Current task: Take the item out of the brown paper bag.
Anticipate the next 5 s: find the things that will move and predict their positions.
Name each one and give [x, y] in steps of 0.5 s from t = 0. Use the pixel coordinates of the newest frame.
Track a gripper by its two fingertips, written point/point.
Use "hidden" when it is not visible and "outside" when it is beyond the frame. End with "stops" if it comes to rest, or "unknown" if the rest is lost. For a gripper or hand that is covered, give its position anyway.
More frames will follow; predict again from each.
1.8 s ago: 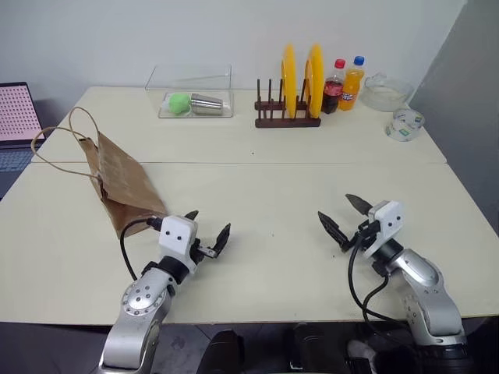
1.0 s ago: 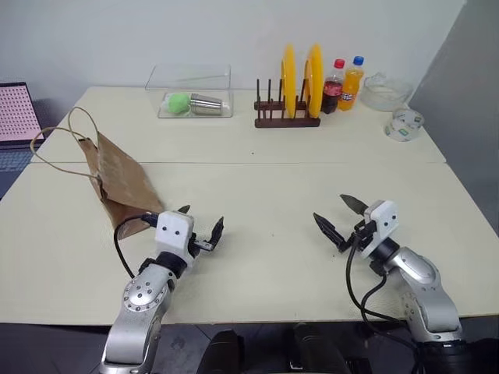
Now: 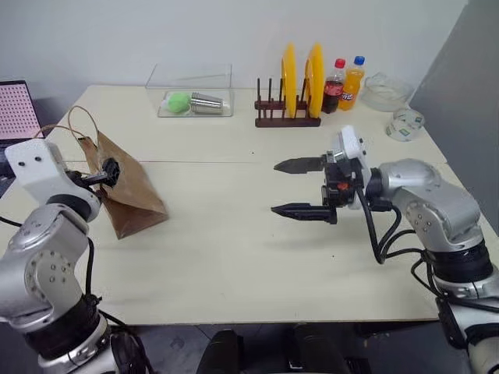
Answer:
brown paper bag: [123, 182] [123, 182] [123, 182] [123, 182] [119, 178] [176, 152] [234, 151] [250, 160] [246, 171] [239, 168] [232, 163]
left gripper: [55, 161]/[111, 160] [54, 155]/[110, 154] [55, 148]/[110, 148] [68, 140]/[90, 140] [81, 118]/[88, 119] [152, 77]/[156, 81] [244, 81]/[247, 84] [284, 101]/[286, 105] [269, 117]/[270, 122] [257, 115]/[258, 119] [248, 113]/[249, 117]
right gripper: [274, 168]/[271, 209] [273, 166]/[272, 206] [272, 165]/[272, 205] [273, 165]/[271, 204] [278, 163]/[275, 202] [297, 173]/[287, 209] [315, 179]/[299, 211] [328, 192]/[308, 222] [327, 197]/[305, 226] [322, 193]/[300, 221] [317, 185]/[295, 212]

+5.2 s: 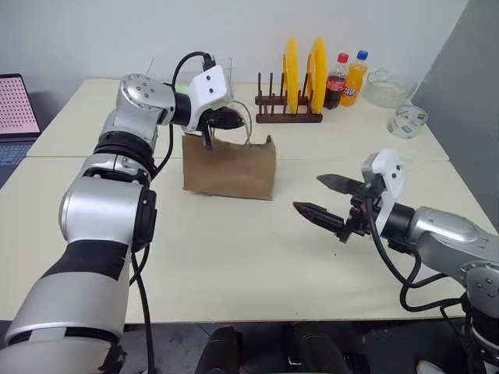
brown paper bag: [228, 166] [227, 166] [222, 166] [225, 166] [222, 169] [212, 183] [215, 221] [221, 218] [222, 217] [221, 216] [218, 223]
left gripper: [243, 120]/[244, 124] [222, 120]/[230, 150] [180, 135]/[198, 163] [169, 192]/[203, 209] [174, 222]/[207, 240] [156, 241]/[188, 262] [139, 249]/[166, 279] [174, 252]/[175, 298] [210, 250]/[204, 287] [226, 252]/[219, 263] [217, 274]/[219, 283]
right gripper: [316, 178]/[293, 203] [310, 158]/[288, 193] [301, 140]/[283, 169] [253, 103]/[249, 112] [246, 146]/[242, 151] [235, 200]/[232, 204] [239, 215]/[238, 218] [278, 246]/[280, 281] [280, 249]/[280, 282] [281, 253]/[283, 287] [277, 258]/[282, 292]

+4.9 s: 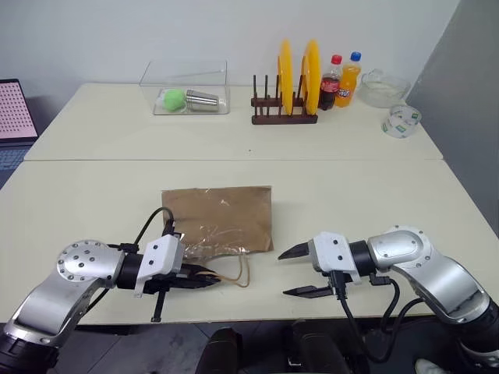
brown paper bag: [218, 222] [218, 227] [218, 229] [219, 223] [221, 214] [232, 202] [230, 199] [222, 202] stops
left gripper: [218, 273]/[221, 280] [216, 278]/[215, 295] [227, 268]/[225, 278] [234, 245]/[233, 249] [236, 219]/[237, 223] [239, 176]/[239, 179] [236, 129]/[237, 132] [234, 118]/[235, 122] [237, 132]/[238, 135] [231, 122]/[232, 125] [231, 120]/[232, 124]
right gripper: [278, 258]/[282, 292] [276, 258]/[281, 293] [274, 261]/[280, 295] [262, 269]/[268, 293] [246, 279]/[252, 289] [252, 275]/[254, 278] [260, 273]/[261, 276] [262, 272]/[264, 275] [271, 230]/[273, 253] [213, 189]/[212, 211] [221, 191]/[220, 216]

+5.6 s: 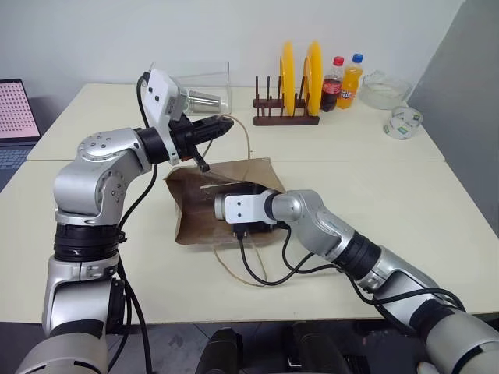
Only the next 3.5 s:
brown paper bag: [224, 202] [224, 193] [214, 185] [218, 186] [214, 187] [213, 187] [214, 185] [214, 173]
white bottle with blue label: [237, 207] [224, 204] [204, 152] [348, 139] [350, 184] [349, 194] [347, 208] hidden
left gripper: [232, 119]/[233, 123] [228, 119]/[229, 123] [221, 125]/[222, 129] [221, 125]/[222, 129] [223, 126]/[224, 130] [224, 128]/[225, 131] [215, 127]/[220, 132] [166, 109]/[196, 139]
right gripper: [231, 192]/[230, 221] [217, 188]/[216, 221] [212, 139]/[201, 184] [351, 131]/[335, 156] [354, 171]/[344, 196] [351, 176]/[344, 205] [306, 183]/[294, 221] [286, 178]/[267, 212]

